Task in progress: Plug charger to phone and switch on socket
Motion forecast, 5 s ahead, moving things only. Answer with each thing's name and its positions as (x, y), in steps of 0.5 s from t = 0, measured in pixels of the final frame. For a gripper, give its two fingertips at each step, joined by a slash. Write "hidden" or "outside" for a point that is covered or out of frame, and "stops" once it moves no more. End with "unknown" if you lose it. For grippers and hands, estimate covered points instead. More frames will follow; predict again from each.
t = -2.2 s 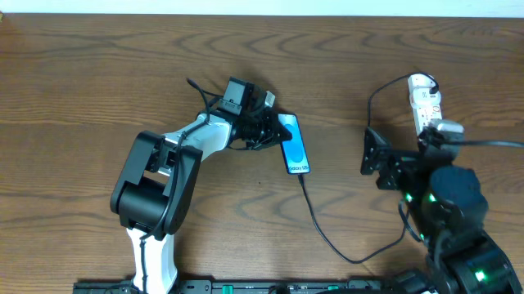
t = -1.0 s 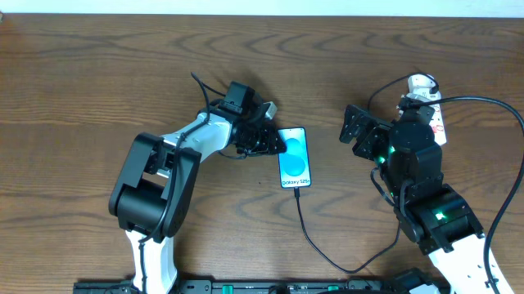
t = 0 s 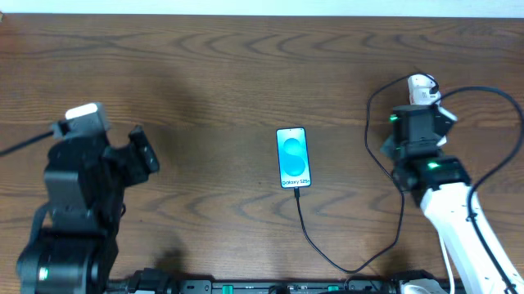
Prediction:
robot's left gripper: (93, 135)/(143, 125) (83, 157)/(135, 146) (72, 170)/(126, 158) (49, 203)/(107, 190) (58, 243)/(114, 230) (62, 253)/(117, 240) (53, 281)/(108, 270) stops
robot's right gripper: (412, 139)/(412, 139) (459, 116)/(459, 116) (441, 104)/(441, 104) (441, 103)/(441, 103) (441, 105)/(441, 105) (442, 106)/(442, 106) (431, 95)/(453, 119) (443, 105)/(443, 105) (438, 109)/(438, 109) (440, 105)/(440, 105) (436, 107)/(436, 107)

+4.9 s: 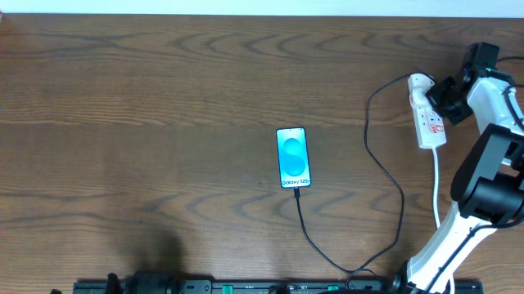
robot's left gripper: (52, 282)/(108, 270) (52, 282)/(108, 270) (52, 282)/(108, 270) (52, 282)/(108, 270) (52, 282)/(108, 270) (52, 282)/(108, 270) (48, 279)/(105, 267) (108, 170)/(153, 166) (133, 167)/(172, 163) stops
robot's right gripper: (436, 107)/(436, 107) (437, 106)/(437, 106) (438, 105)/(438, 105) (434, 107)/(434, 107) (491, 64)/(491, 64) outside (497, 42)/(499, 44) outside outside outside outside

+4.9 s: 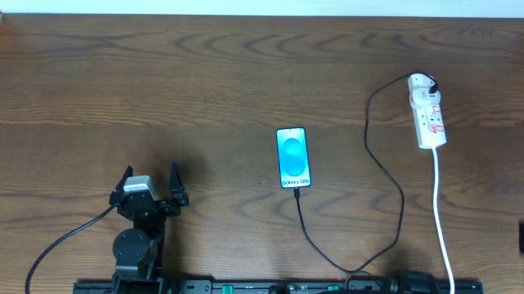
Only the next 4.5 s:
robot's right gripper: outside outside outside (508, 217)/outside (405, 157)/(438, 163) (390, 165)/(430, 169) (389, 165)/(431, 169) stops

